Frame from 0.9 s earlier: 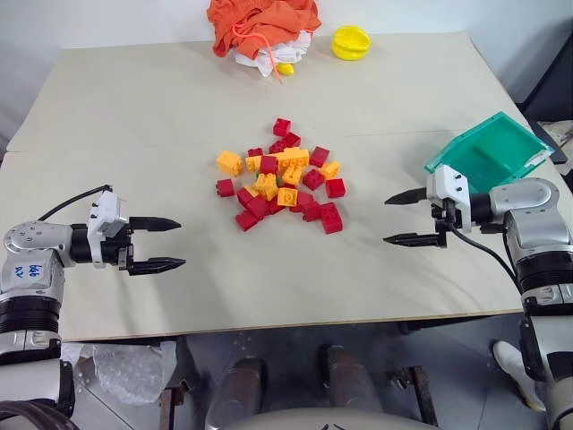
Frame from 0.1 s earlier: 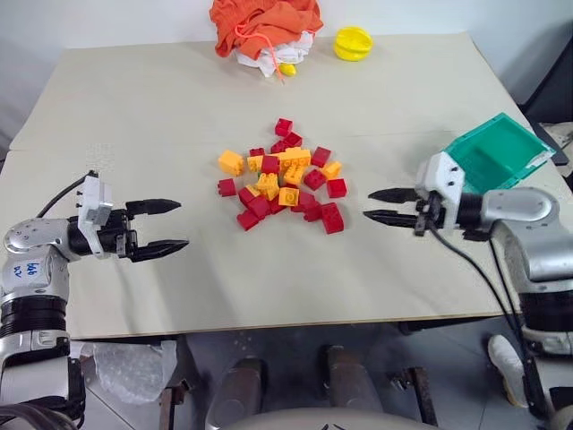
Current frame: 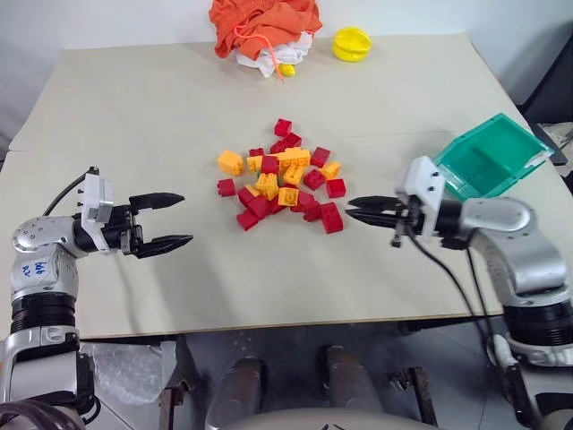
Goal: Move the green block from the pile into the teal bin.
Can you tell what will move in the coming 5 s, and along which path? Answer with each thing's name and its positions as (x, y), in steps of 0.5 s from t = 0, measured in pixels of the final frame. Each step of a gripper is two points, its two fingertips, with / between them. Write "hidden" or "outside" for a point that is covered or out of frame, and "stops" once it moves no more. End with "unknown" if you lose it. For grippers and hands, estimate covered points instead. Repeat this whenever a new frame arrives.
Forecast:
green block: (267, 178) hidden (253, 178) (250, 178) (254, 178) (259, 178) (257, 178) (249, 177) (235, 176) (225, 175) (223, 175)
yellow block: (230, 163) (221, 164) (213, 166) (210, 166) (215, 165) (220, 164) (218, 164) (213, 164) (204, 164) (198, 165) (196, 165)
yellow sloped block: (268, 185) (257, 185) (252, 188) (245, 191) (238, 195) (238, 196) (237, 195) (230, 196) (219, 199) (211, 201) (211, 201)
yellow square block: (287, 197) hidden hidden hidden hidden (308, 191) (305, 190) (304, 191) hidden hidden hidden
small red block: (312, 212) hidden (298, 214) (295, 215) hidden (304, 228) (302, 228) (300, 228) (296, 228) stops
small red block: (247, 219) (239, 220) (233, 223) (228, 225) (225, 231) (225, 233) (223, 234) (221, 235) (217, 237) stops
small red block: (259, 207) (250, 209) (244, 210) (240, 211) (235, 216) (236, 217) (234, 217) (231, 218) (228, 221) stops
small red block: (226, 188) (217, 189) (210, 191) (207, 191) (211, 190) (216, 188) (214, 188) (211, 189) (206, 190) stops
red and yellow block: (249, 195) (240, 196) (232, 198) (226, 200) (221, 203) (221, 204) (220, 204) (212, 205) (196, 208) (184, 210) (183, 210)
left gripper: (185, 197)/(193, 236) (184, 172)/(201, 211) (167, 178)/(192, 215) (167, 176)/(192, 211) (168, 176)/(193, 211) (168, 184)/(190, 219) (167, 187)/(188, 224) (171, 187)/(191, 226) (173, 186)/(194, 225) (182, 184)/(203, 224) (181, 179)/(206, 216)
right gripper: (347, 202)/(345, 211) (244, 185)/(244, 189) (242, 168)/(244, 176) (269, 188)/(268, 194) (255, 203)/(254, 212) (320, 186)/(312, 219) (298, 164)/(282, 199) (257, 163)/(242, 187) (250, 170)/(240, 185) (248, 170)/(244, 176) (252, 168)/(239, 188)

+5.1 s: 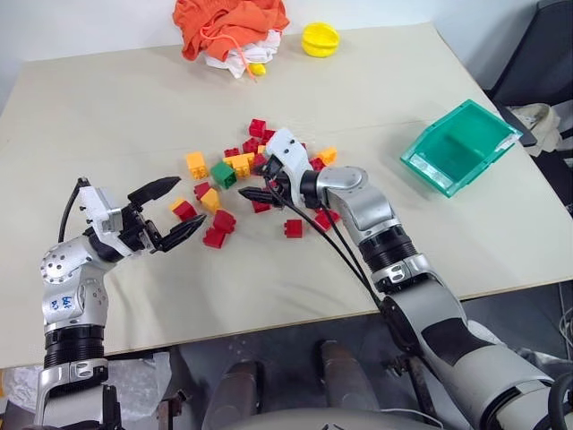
green block: (223, 176) (224, 175) (231, 173) (245, 172) (262, 170) (303, 184) (374, 251) (379, 257) (381, 260) (396, 230) (435, 180)
yellow block: (196, 165) (197, 165) (204, 163) hidden hidden hidden (225, 158) stops
yellow sloped block: (210, 201) (210, 201) (218, 200) (223, 198) (229, 196) (233, 195) stops
yellow square block: hidden hidden (303, 190) (308, 191) (315, 191) (318, 191) stops
long red block: (326, 219) (327, 219) (332, 220) (338, 221) (344, 222) (348, 222) stops
small red block: (293, 228) (294, 228) (299, 228) (304, 228) (309, 228) (312, 228) hidden (318, 228) stops
small red block: (214, 238) (214, 237) (220, 236) (225, 234) (231, 233) (234, 232) hidden (240, 230) stops
small red block: (224, 222) (225, 221) (230, 219) (236, 218) (242, 217) (244, 216) hidden (251, 214) stops
small red block: (201, 191) (202, 191) (209, 188) (215, 187) (222, 185) (225, 184) (229, 184) stops
red and yellow block: (183, 210) (184, 211) (191, 209) (196, 207) (202, 204) (206, 202) (209, 202) hidden (213, 202) stops
left gripper: (181, 178)/(207, 214) (167, 175)/(197, 203) (199, 161)/(222, 188) (225, 160)/(241, 185) (251, 157)/(260, 179) (298, 166)/(299, 191) (372, 223)/(368, 253) (304, 189)/(304, 228) (262, 189)/(264, 234) (263, 185)/(269, 230) (270, 168)/(281, 212)
right gripper: (253, 168)/(238, 191) (252, 161)/(233, 193) (304, 166)/(289, 202) (356, 167)/(335, 205) (395, 170)/(370, 206) (428, 173)/(399, 209) (444, 176)/(413, 211) (449, 214)/(424, 254) (393, 232)/(375, 271) (396, 216)/(384, 240) (434, 166)/(416, 187)

